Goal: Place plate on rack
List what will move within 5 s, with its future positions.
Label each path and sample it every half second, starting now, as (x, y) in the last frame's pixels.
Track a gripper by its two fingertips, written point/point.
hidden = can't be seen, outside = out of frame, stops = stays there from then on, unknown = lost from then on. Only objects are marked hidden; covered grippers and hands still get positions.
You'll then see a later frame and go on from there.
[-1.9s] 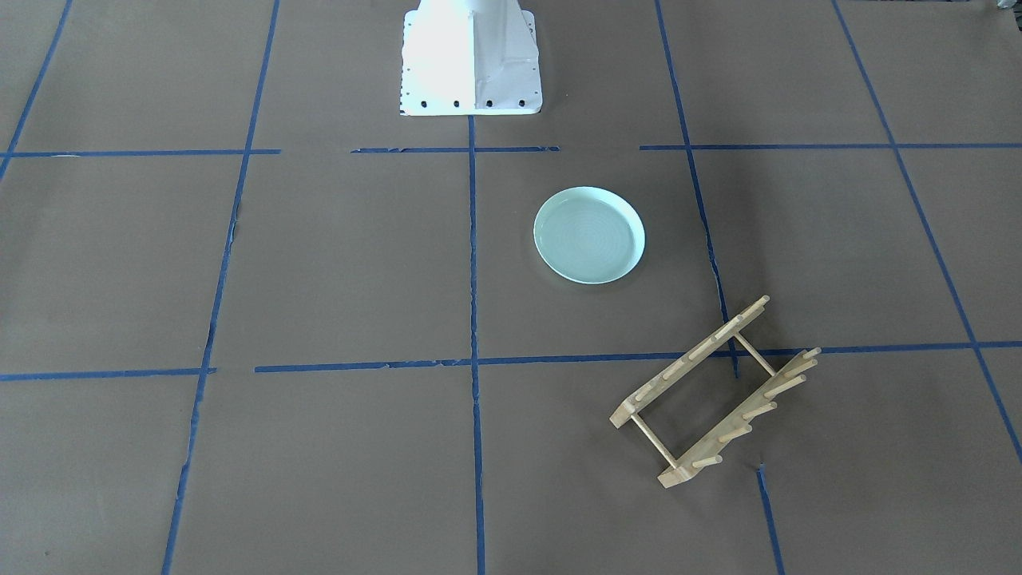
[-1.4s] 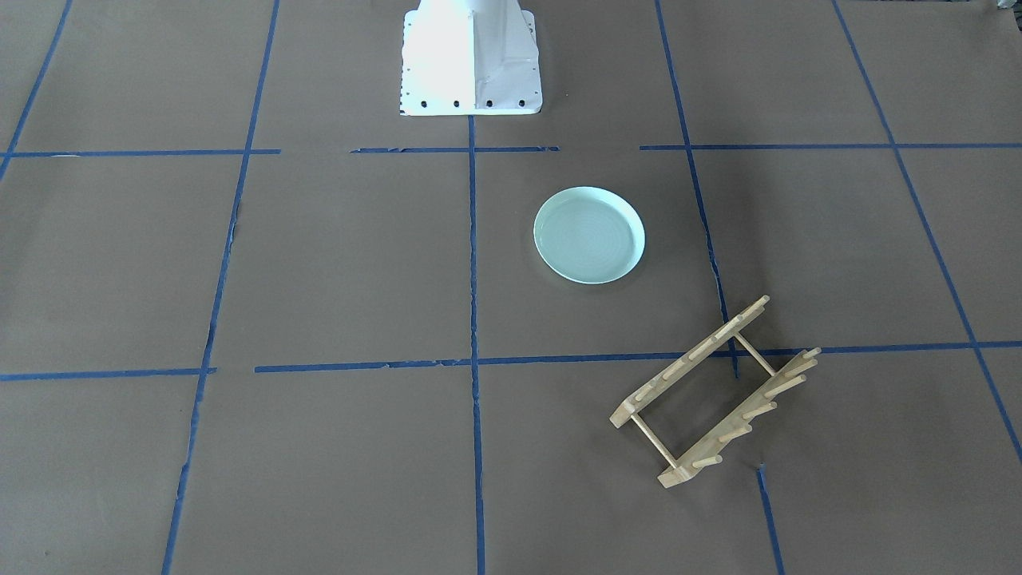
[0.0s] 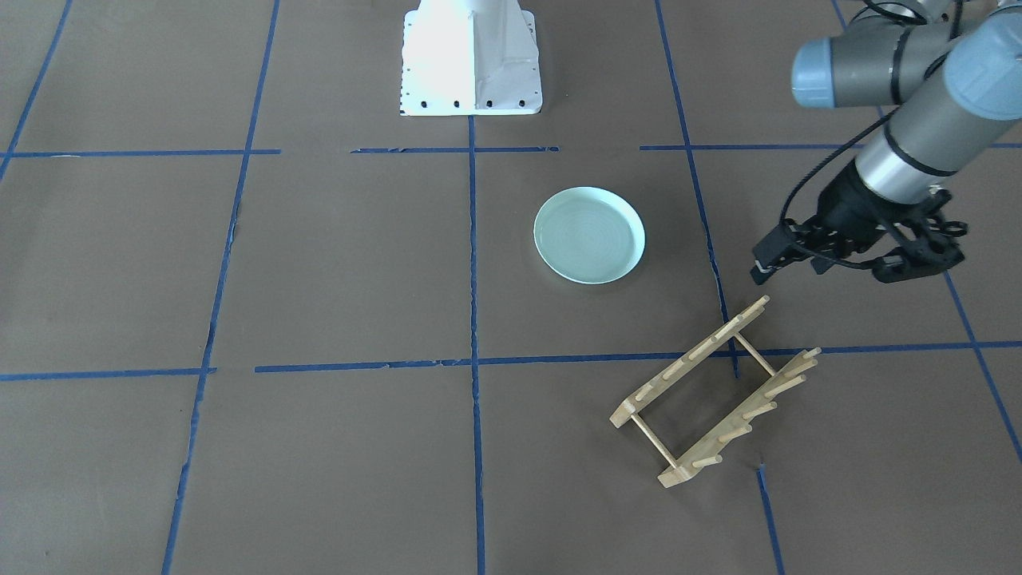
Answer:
pale green plate: (589, 235) (589, 235) (589, 235) (589, 235) (591, 234) (590, 236) (584, 239) (578, 243) (610, 254) (659, 267) (705, 310)
robot's left gripper: (815, 270)/(759, 278) (659, 254)/(606, 274) (584, 248)/(534, 272) (566, 242)/(527, 261) (562, 245)/(538, 257) (556, 247)/(545, 252) (543, 246)/(541, 246) (530, 230)/(529, 230) (531, 227)/(529, 227) (627, 206)/(626, 205) (725, 277)/(725, 276)

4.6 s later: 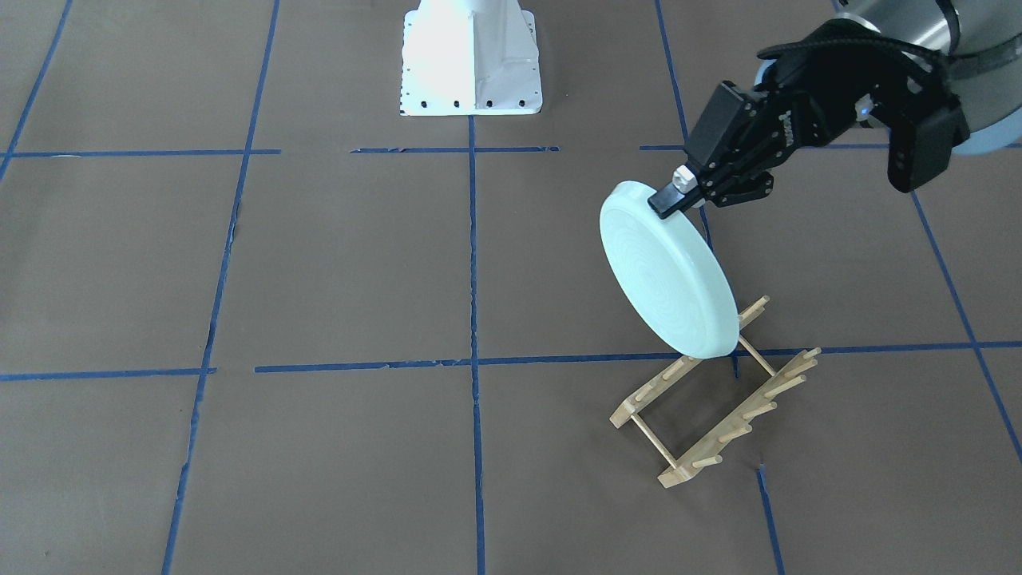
pale green plate: (669, 270) (714, 320) (759, 370) (759, 384) (750, 391) (738, 397) (722, 404) (707, 408) (698, 410) stops
robot's left gripper: (653, 216)/(652, 214) (737, 289)/(736, 288) (759, 333)/(759, 332) (762, 347)/(762, 347) (746, 356)/(745, 355) (733, 367)/(733, 366) (715, 373)/(715, 373) (711, 374)/(709, 372) (724, 370)/(703, 363) (797, 343)/(751, 350) (940, 293)/(874, 290)

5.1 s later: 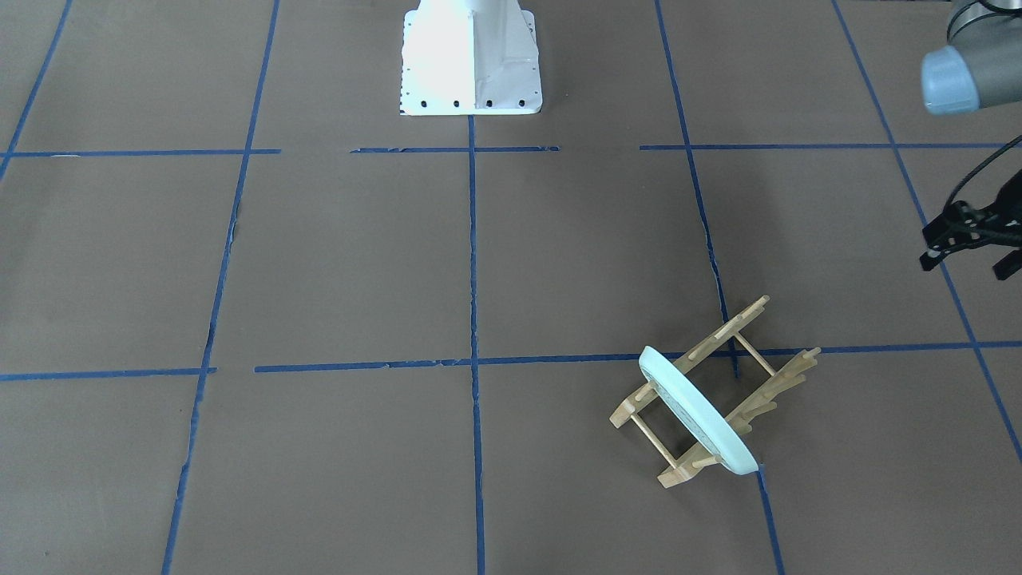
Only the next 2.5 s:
robot's left gripper: (994, 276)/(925, 267) outside outside outside outside outside

